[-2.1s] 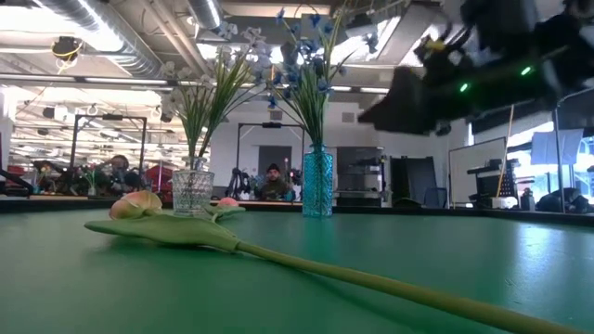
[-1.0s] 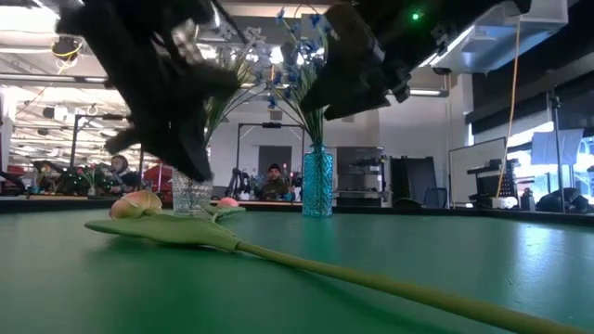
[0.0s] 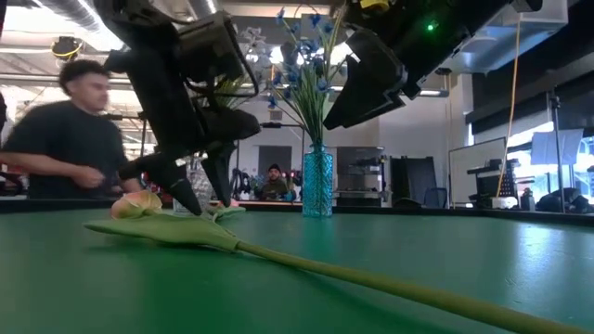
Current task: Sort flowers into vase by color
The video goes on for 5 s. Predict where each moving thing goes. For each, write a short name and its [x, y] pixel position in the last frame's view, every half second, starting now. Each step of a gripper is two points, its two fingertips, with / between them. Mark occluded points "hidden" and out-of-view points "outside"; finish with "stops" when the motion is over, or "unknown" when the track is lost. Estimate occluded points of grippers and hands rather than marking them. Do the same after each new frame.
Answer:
pink tulip: [215, 211] [223, 211] [211, 181] hidden hidden hidden hidden [187, 67] [198, 88] [202, 94] [203, 95]
pink and yellow tulip: [274, 253] [274, 253] [204, 255] [181, 256] stops
robot's left gripper: [200, 215]/[226, 207] [212, 231]/[233, 225] [221, 202]/[222, 202] [203, 44]/[203, 44] outside outside [190, 10]/[190, 10] [184, 53]/[184, 53] [201, 85]/[202, 85] [198, 87]/[209, 89] [162, 48]/[183, 52]
robot's right gripper: [326, 128]/[343, 126] [326, 127]/[343, 125] [326, 127]/[343, 126] [341, 111]/[358, 109] [338, 108]/[356, 107] [337, 106]/[354, 104] [340, 110]/[357, 107] [338, 108]/[355, 106] [335, 107]/[353, 106] [335, 107]/[354, 106] [326, 103]/[341, 108]

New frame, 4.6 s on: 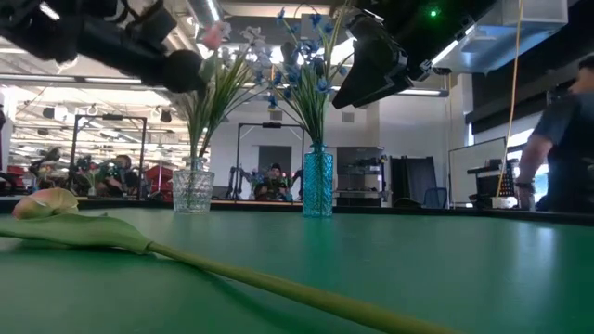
pink and yellow tulip: [181, 256] [181, 256] [181, 256] [179, 254] [170, 242] [240, 140] [304, 56] [339, 13] [339, 20] [271, 7] [240, 31]
robot's left gripper: [191, 82]/[206, 86] [164, 39]/[184, 35] [134, 22]/outside [143, 53]/[131, 8] [144, 53]/[133, 8] outside outside outside [308, 10]/outside outside outside
robot's right gripper: [335, 107]/[354, 106] [314, 85]/[327, 98] outside/[244, 56] [70, 142]/[140, 168] [173, 276]/[198, 258] [283, 173]/[284, 173] [337, 38]/[337, 38] [320, 1]/[320, 1] [321, 9]/[321, 9] outside/[330, 8] outside/[353, 26]

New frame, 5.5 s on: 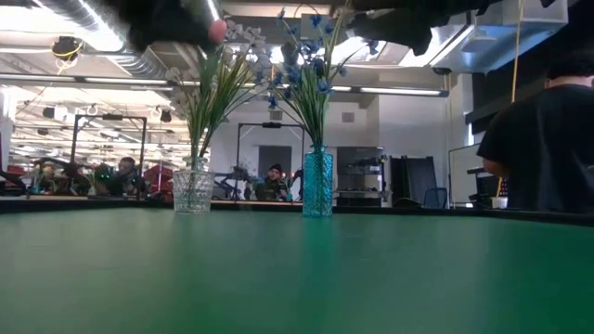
pink tulip: [204, 95] [204, 95] [204, 95] [205, 95] [210, 95] [212, 96] stops
pink and yellow tulip: [210, 54] [185, 52] [183, 48] [190, 66] [198, 85] [206, 84] [208, 91] stops
bunch of white flowers: [209, 100] [209, 100] [209, 100] [209, 100] [211, 101] [210, 102] [203, 104] [197, 106] stops
robot's left gripper: [219, 40]/[219, 40] [175, 53]/[175, 53] [188, 29]/[188, 29] [197, 57]/[198, 57] [205, 83]/[207, 84] [211, 80]/[212, 80] [201, 100]/[203, 100] [213, 68]/[224, 68] [197, 60]/[215, 59] outside outside
robot's right gripper: [352, 8]/[354, 34] [353, 15]/[356, 39] [354, 23]/[358, 45] [358, 37]/[361, 57] [359, 42]/[363, 61] [360, 42]/[363, 62] [359, 42]/[363, 62] [359, 40]/[363, 61] [359, 41]/[363, 62] [361, 49]/[366, 66] outside/[400, 9]

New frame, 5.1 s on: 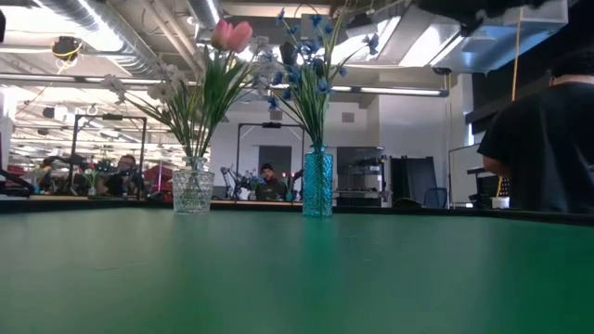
robot's left gripper: outside outside [138, 23]/[138, 23] [148, 59]/[148, 59] [152, 73]/[152, 73] stops
robot's right gripper: outside/[416, 4] outside [486, 25]/[486, 25] [478, 72]/[478, 72] [469, 87]/[469, 87] stops

